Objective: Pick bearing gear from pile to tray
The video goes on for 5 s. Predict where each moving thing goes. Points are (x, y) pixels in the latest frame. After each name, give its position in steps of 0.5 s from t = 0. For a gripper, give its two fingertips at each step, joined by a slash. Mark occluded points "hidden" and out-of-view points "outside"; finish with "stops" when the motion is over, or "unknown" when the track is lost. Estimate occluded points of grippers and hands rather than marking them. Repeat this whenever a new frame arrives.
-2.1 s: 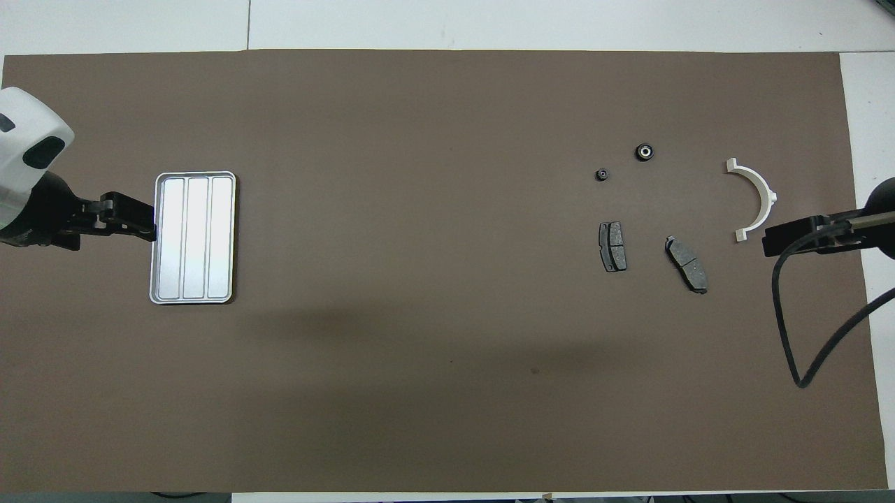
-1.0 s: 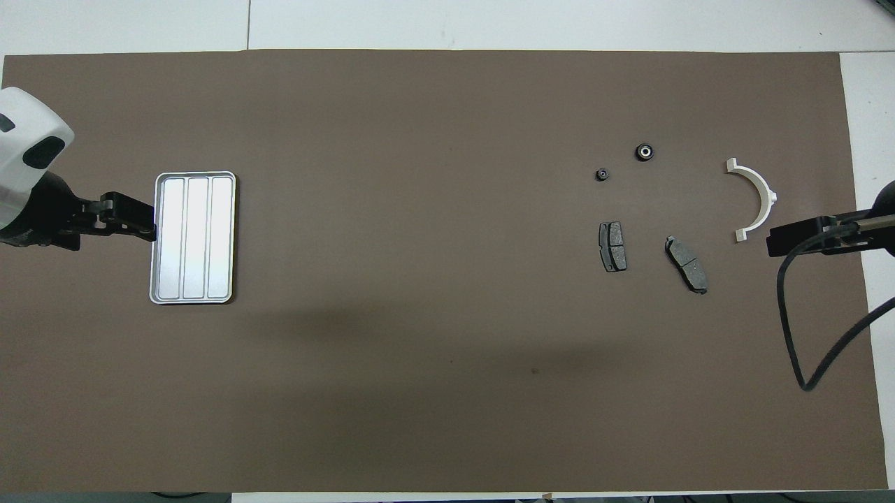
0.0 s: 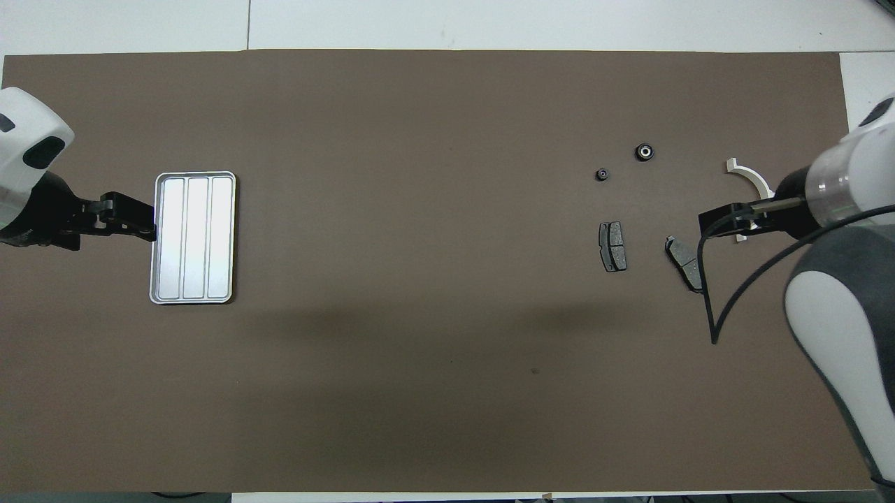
robot's right gripper: (775, 222)/(704, 230) (688, 198)/(630, 198) (657, 192)/(606, 190) (633, 189)/(585, 187) (632, 177)/(584, 174) (630, 172)/(583, 166) (625, 176)/(586, 171) (617, 177)/(592, 173) (610, 175)/(598, 173) (619, 177)/(606, 175) (600, 176)/(584, 176)

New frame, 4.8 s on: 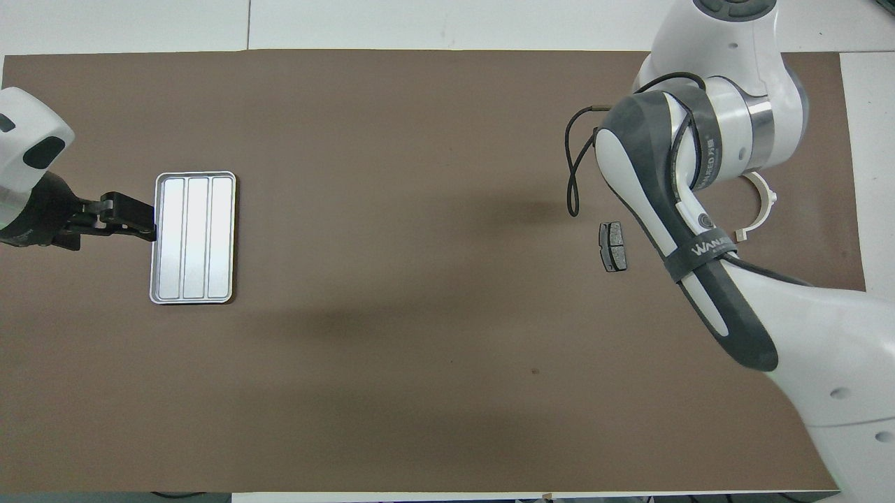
robot's left gripper: (148, 232)/(75, 241) (148, 232)/(75, 241) (148, 232)/(75, 241) (148, 232)/(75, 241) (148, 232)/(75, 241) (148, 232)/(75, 241) (159, 232)/(87, 240) (259, 218)/(195, 235) (394, 237)/(344, 256) (414, 238)/(370, 257) (409, 245)/(378, 259)
robot's right gripper: (630, 168)/(616, 168) (491, 210)/(475, 205) (399, 255)/(386, 248) (393, 253)/(383, 247) (396, 254)/(386, 248) (433, 244)/(398, 224) (604, 156)/(546, 141) (694, 140)/(640, 132) (679, 146)/(629, 142) (668, 154)/(621, 151) (665, 156)/(622, 152)

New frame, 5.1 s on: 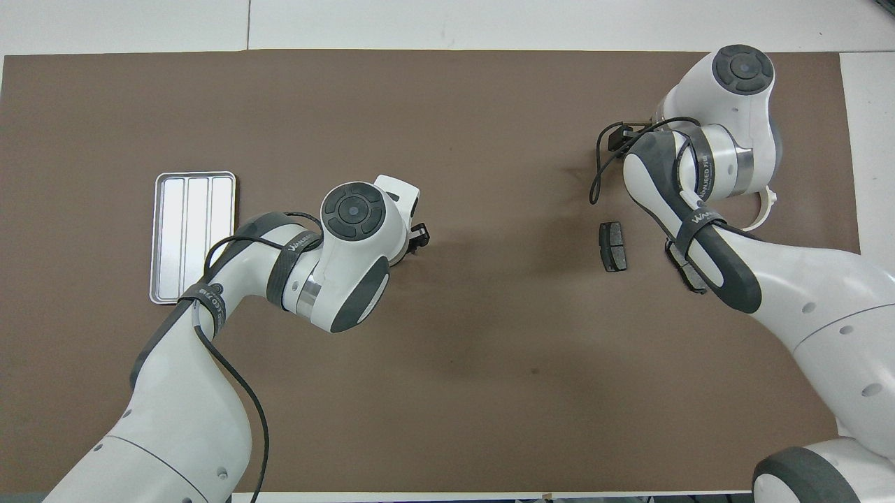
small black bearing gear: hidden hidden (229, 247) (195, 272) (193, 273) (194, 270) (194, 268) (194, 268) hidden hidden hidden
robot's left gripper: (405, 246)/(381, 257) (374, 247)/(363, 252) (225, 243)/(212, 245) (183, 272)/(171, 272) (193, 269)/(181, 269) (197, 266)/(185, 266) (212, 263)/(171, 264) (244, 244)/(193, 251) (282, 240)/(231, 250) (348, 232)/(300, 248) (418, 219)/(374, 240)
robot's right gripper: (665, 155)/(623, 152) (661, 152)/(641, 150) (662, 152)/(644, 150) (683, 154)/(663, 154) (571, 197)/(547, 192) (429, 237)/(411, 227) (420, 237)/(404, 227) (423, 238)/(406, 228) (464, 220)/(423, 194) (540, 177)/(490, 157) (600, 159)/(547, 147)

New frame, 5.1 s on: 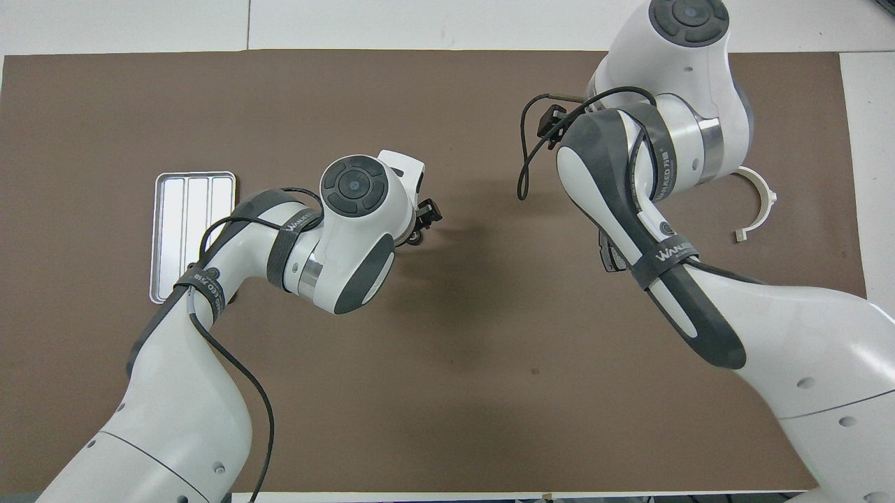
larger black bearing gear: (413, 236) (413, 236) (413, 236) hidden hidden hidden (329, 211) (207, 209) (195, 216) stops
robot's left gripper: (422, 221)/(377, 242) (419, 216)/(376, 238) (423, 206)/(386, 227) (428, 214)/(391, 236) (426, 218)/(397, 235) (413, 225)/(398, 233) (300, 193)/(283, 201) (183, 196)/(165, 199) (201, 207)/(184, 210) (208, 206)/(174, 214) (159, 206)/(102, 220)
robot's right gripper: (608, 156)/(555, 144) (678, 137)/(620, 144) (773, 154)/(706, 170) (829, 212)/(750, 228) (830, 220)/(751, 233) (832, 221)/(752, 232) (833, 222)/(752, 231) (834, 222)/(753, 231) (840, 223)/(758, 232) stops

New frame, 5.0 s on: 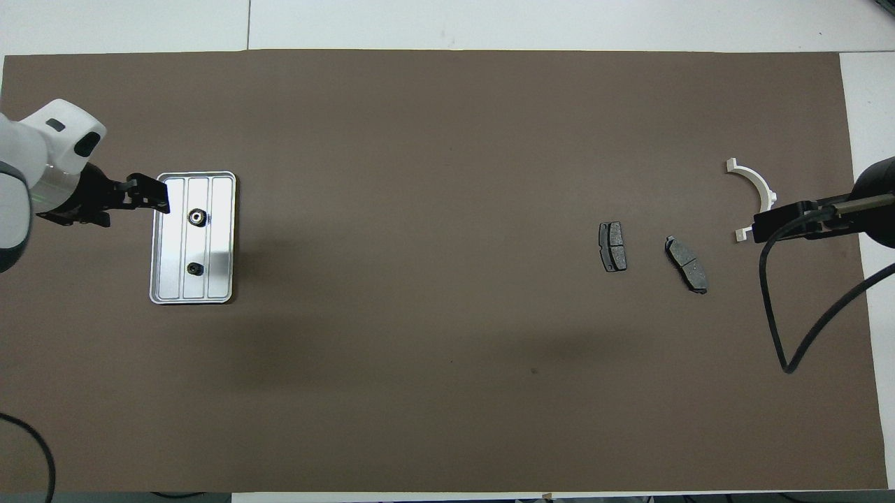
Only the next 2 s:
robot's left gripper: (156, 208)/(98, 221) (118, 233)/(51, 248) (125, 233)/(58, 247) (102, 232)/(30, 246) (118, 232)/(44, 243)

